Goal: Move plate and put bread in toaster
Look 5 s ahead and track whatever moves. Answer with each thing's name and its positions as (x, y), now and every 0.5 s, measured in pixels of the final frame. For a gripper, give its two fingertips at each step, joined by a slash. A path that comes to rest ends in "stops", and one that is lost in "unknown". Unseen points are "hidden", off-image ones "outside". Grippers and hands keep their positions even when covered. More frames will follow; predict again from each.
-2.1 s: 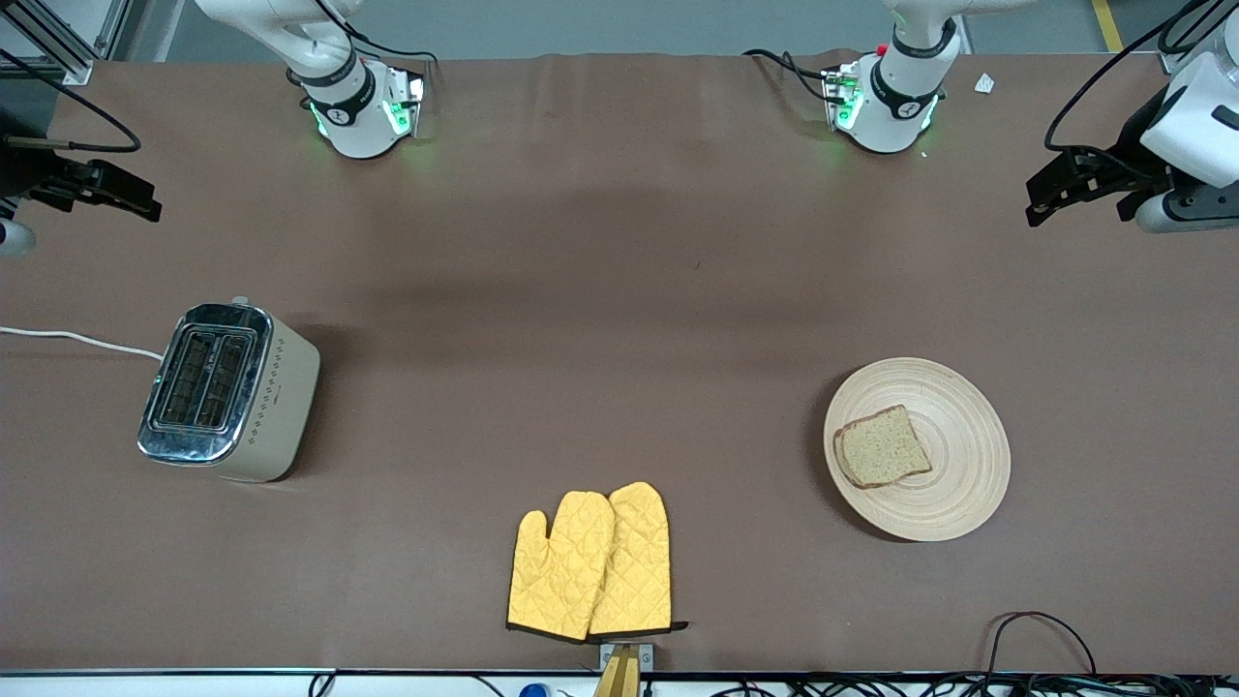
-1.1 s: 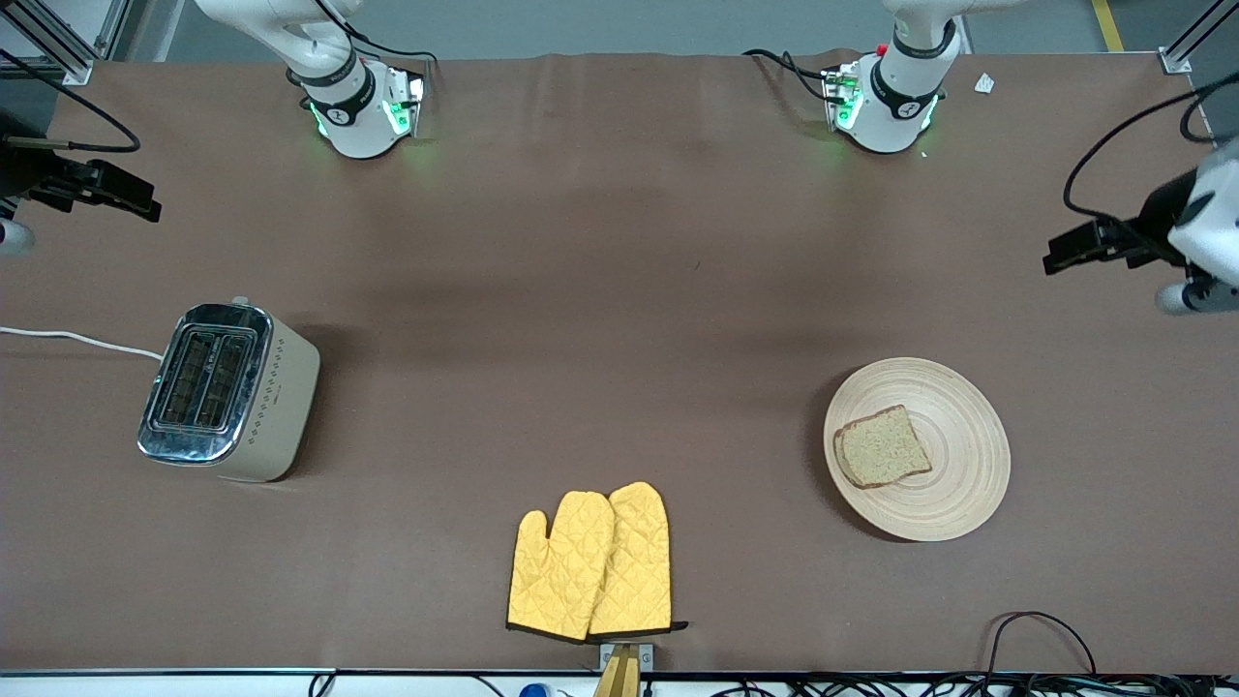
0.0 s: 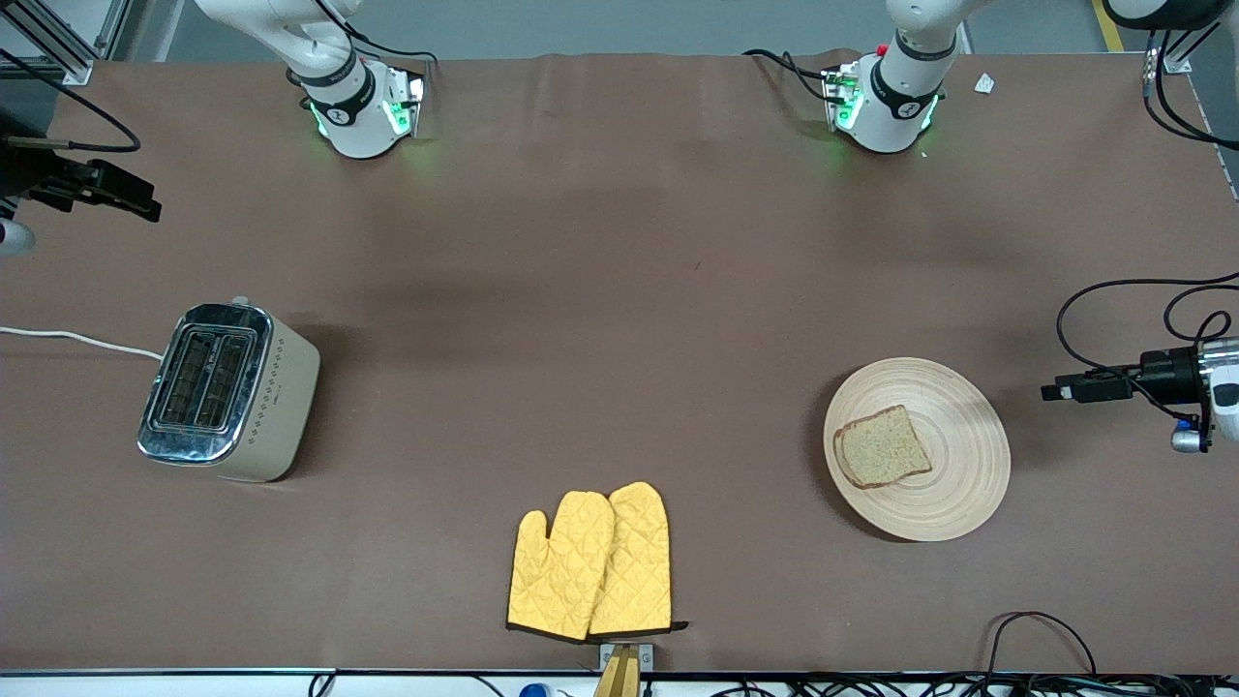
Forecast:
round wooden plate: (916, 449) (916, 449) (916, 449) (916, 449) (916, 449) (904, 446) (891, 443) (879, 440) (796, 420) (710, 400) (628, 392)
slice of bread: (881, 447) (881, 447) (881, 447) (881, 447) (881, 447) (869, 447) (856, 446) (844, 445) (760, 424) (674, 402) (591, 394)
robot's left gripper: (1044, 394)/(1057, 384) (1031, 412)/(1038, 404) (1005, 432)/(1007, 424) (1001, 441)/(1000, 435) (991, 440)/(990, 437) (991, 439)/(991, 439) (994, 443)/(994, 443) (962, 442)/(962, 444) (899, 425)/(899, 427) (795, 415)/(795, 416) (702, 409)/(704, 411)

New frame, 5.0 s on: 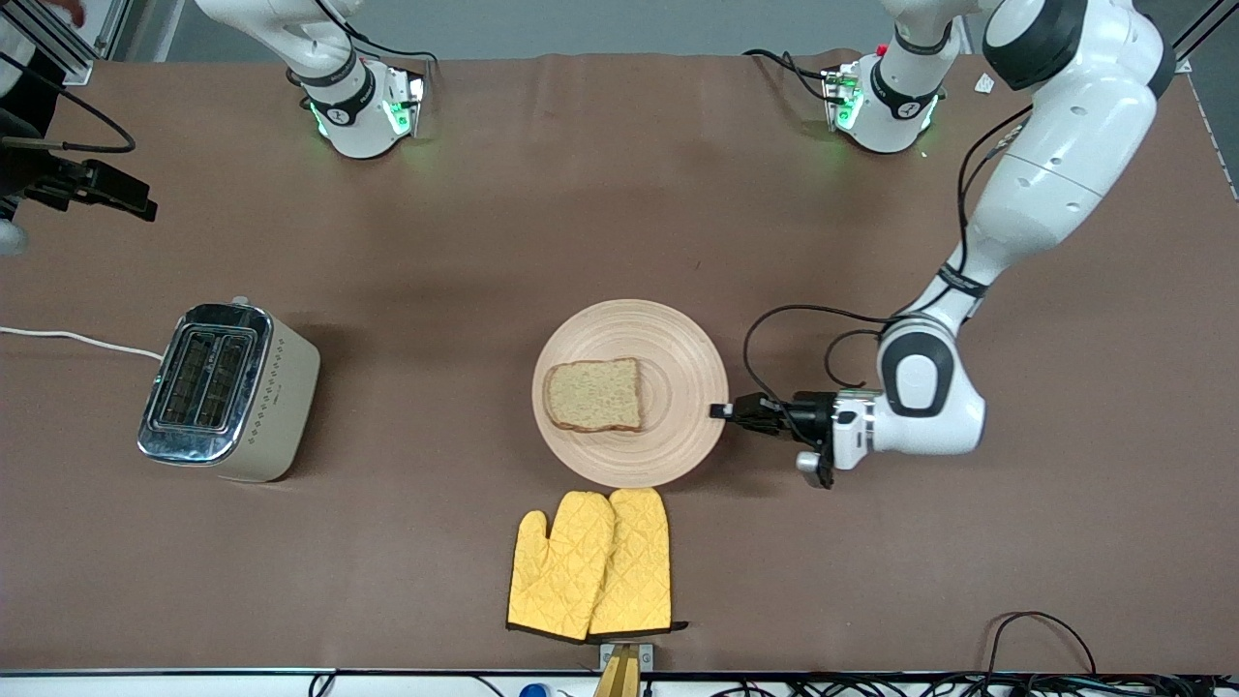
round wooden plate: (629, 393) (610, 381) (599, 374) stops
slice of bread: (592, 395) (575, 384) (566, 377) stops
robot's left gripper: (708, 410)/(710, 412) (682, 396)/(684, 397) (669, 390)/(670, 392) (665, 382)/(669, 385) (676, 388)/(692, 400) (757, 421)/(781, 427) (875, 428)/(902, 431) (960, 397)/(1007, 389) (1037, 342)/(1106, 332) (1047, 257)/(1130, 246) (1033, 224)/(1116, 216)
robot's right gripper: (71, 203)/(151, 213) (69, 203)/(149, 213) (68, 203)/(148, 213) (70, 198)/(150, 208) (67, 200)/(145, 209) (198, 237)/(268, 244) (366, 337)/(422, 344) (474, 358)/(528, 366) (487, 371)/(527, 377) (495, 368)/(534, 374) (505, 369)/(539, 374)

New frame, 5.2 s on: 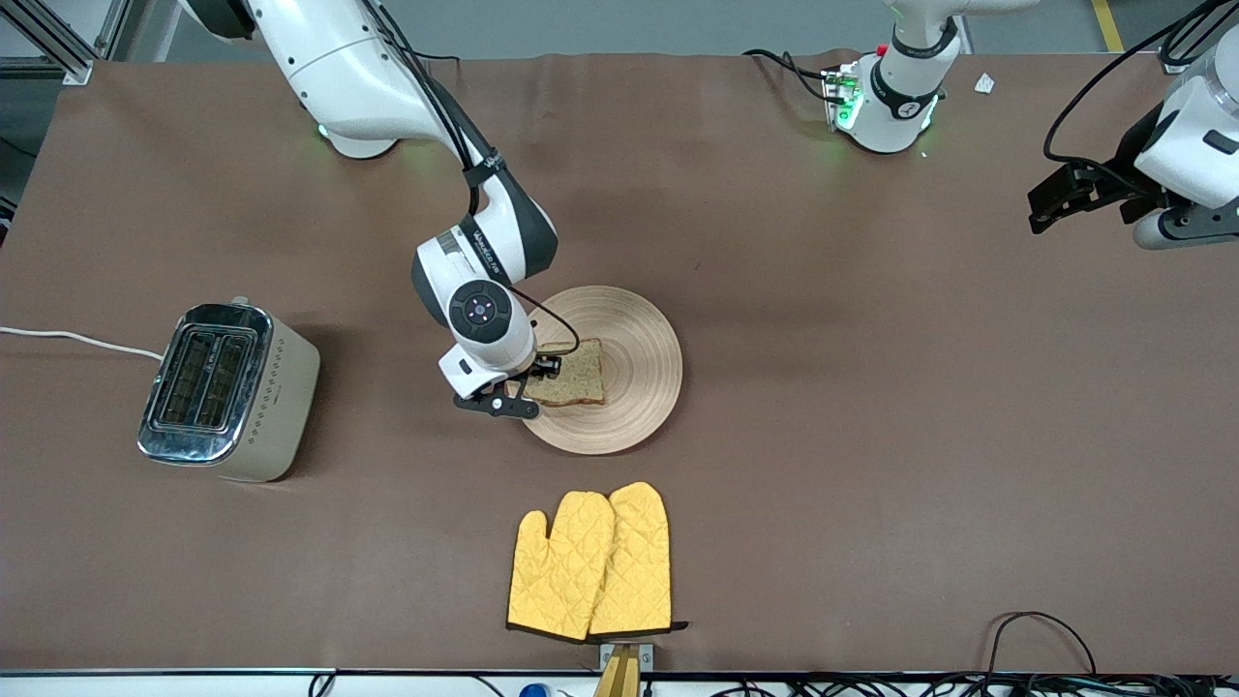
slice of bread: (561, 374) (561, 374) (562, 375) (563, 377) (563, 379) (507, 373) (370, 340) (225, 317) (156, 328) (116, 347) (140, 362)
robot's left gripper: (1036, 225)/(1119, 217) (1038, 242)/(1121, 235) (1035, 247)/(1117, 241) (1047, 259)/(1127, 251) stops
robot's right gripper: (505, 369)/(540, 374) (508, 370)/(539, 374) (508, 370)/(539, 375) (516, 371)/(534, 374) (525, 375)/(527, 375) (498, 357)/(499, 357) (340, 326)/(342, 327) (211, 297)/(213, 298) (114, 311)/(116, 312) (92, 334)/(95, 336) (130, 358)/(132, 359)

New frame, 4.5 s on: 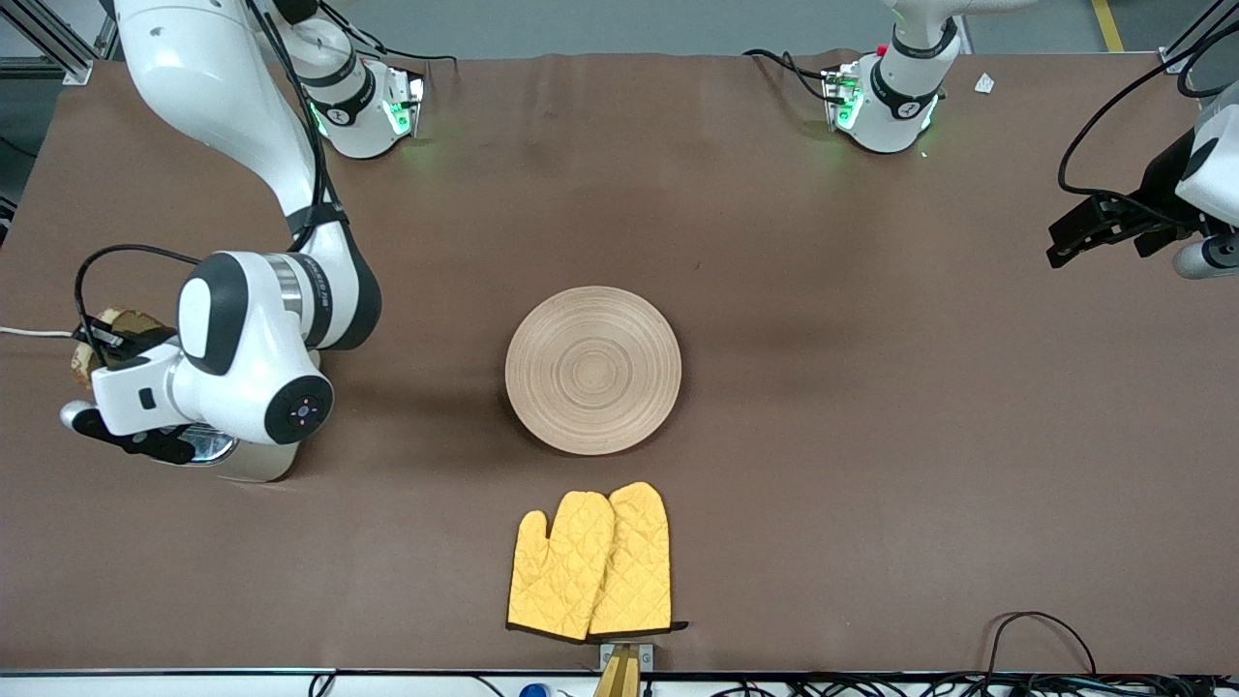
slice of bread: (112, 348) (143, 363) (174, 378) (194, 383) (209, 377) (204, 361) (205, 378) (206, 386) stops
robot's right gripper: (95, 337)/(97, 338) (133, 358)/(135, 359) (163, 364)/(165, 365) (193, 357)/(195, 358) (209, 343)/(211, 344) (193, 339)/(195, 339) (171, 357)/(182, 361) (174, 357)/(224, 372) (83, 318)/(161, 336) (20, 262)/(98, 275) (71, 225)/(144, 234)

